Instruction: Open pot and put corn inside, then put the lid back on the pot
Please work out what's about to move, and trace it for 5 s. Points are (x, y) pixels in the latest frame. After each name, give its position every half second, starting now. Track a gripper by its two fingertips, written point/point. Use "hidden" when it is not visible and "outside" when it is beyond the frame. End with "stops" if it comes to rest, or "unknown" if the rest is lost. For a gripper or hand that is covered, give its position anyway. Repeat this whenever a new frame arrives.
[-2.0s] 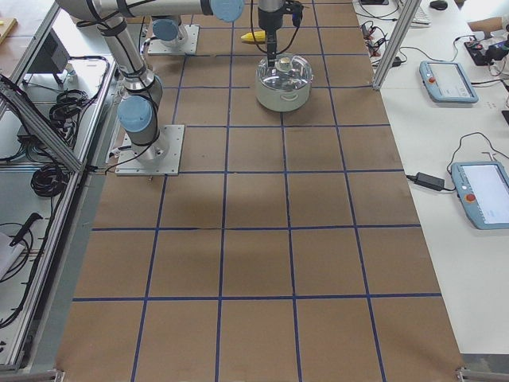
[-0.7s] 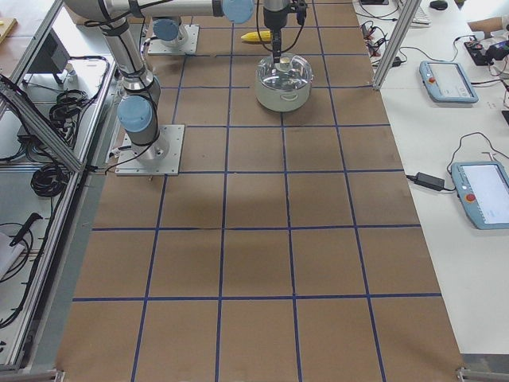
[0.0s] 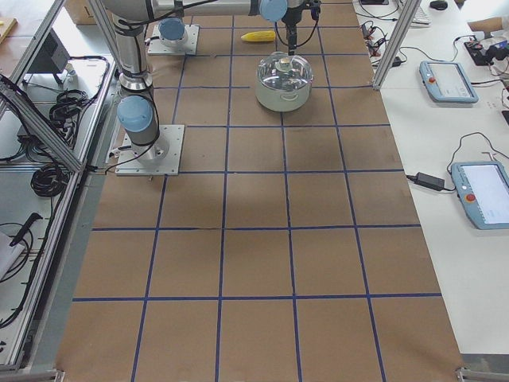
robot's left gripper: outside (269, 2)/(274, 10) (263, 13)/(268, 22) (263, 25)/(266, 34) (264, 30)/(265, 40) (265, 31)/(266, 40) (265, 35)/(266, 39) (266, 34)/(267, 36) (267, 26)/(267, 28) (266, 13)/(267, 15) (267, 5)/(268, 7)
robot's right gripper: (289, 40)/(291, 55) (290, 43)/(292, 57) (289, 45)/(290, 59) (289, 50)/(291, 63) (289, 52)/(290, 65) (288, 57)/(289, 69) (287, 58)/(288, 69) (286, 58)/(287, 68) (285, 59)/(286, 68) stops

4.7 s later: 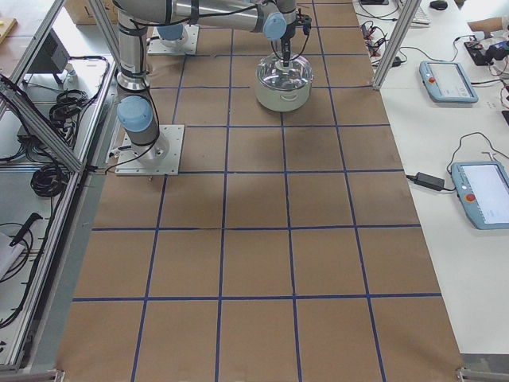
glass pot lid: (284, 69) (284, 66) (284, 63) (274, 65) (268, 65) (265, 65) (264, 66) (267, 68) stops
yellow corn cob: hidden hidden hidden (258, 9) (266, 18) (282, 34) (292, 48) (290, 56) (288, 65) (286, 72) (285, 79)
robot's left gripper: (267, 9)/(267, 11) (268, 2)/(268, 5) (268, 2)/(268, 4) (270, 6)/(270, 8) (272, 14)/(273, 16) (287, 29)/(288, 32) (301, 49)/(302, 52) (297, 61)/(298, 64) (294, 64)/(294, 66) (294, 63)/(296, 68) (294, 56)/(298, 68)
robot's right gripper: (285, 59)/(286, 66) (283, 54)/(284, 61) (285, 50)/(287, 57) (279, 52)/(281, 61) (269, 50)/(270, 59) (268, 51)/(269, 59) (268, 52)/(269, 60) (270, 54)/(271, 63) stops

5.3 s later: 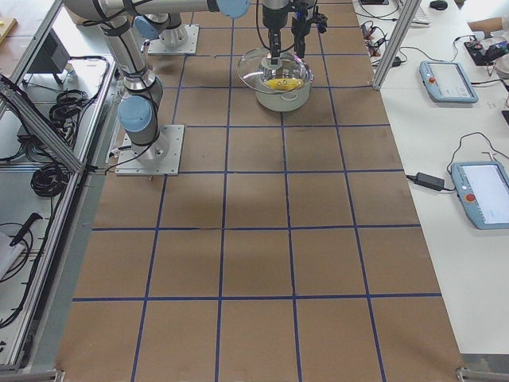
glass pot lid: (270, 70) (272, 70) (278, 68) (285, 66) (289, 66) (290, 67) (291, 68) (289, 69) (288, 69) stops
robot's left gripper: (297, 51)/(299, 64) (300, 22)/(301, 33) outside/(284, 6) outside outside outside stops
robot's right gripper: (273, 55)/(275, 64) (276, 56)/(277, 64) (283, 54)/(284, 62) (288, 53)/(288, 61) (290, 54)/(291, 62) (292, 56)/(293, 64) (292, 58)/(293, 65) (290, 58)/(291, 65) (289, 58)/(290, 65) stops

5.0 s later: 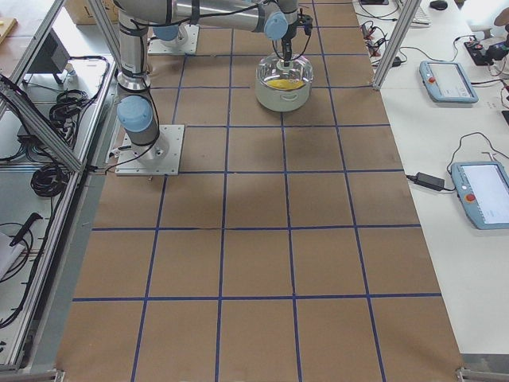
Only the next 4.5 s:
robot's right gripper: (286, 59)/(287, 66) (284, 60)/(285, 67) (285, 59)/(286, 67) (287, 55)/(289, 67) (297, 47)/(299, 61) (297, 45)/(299, 60) (285, 44)/(287, 60) (278, 51)/(280, 67) stops

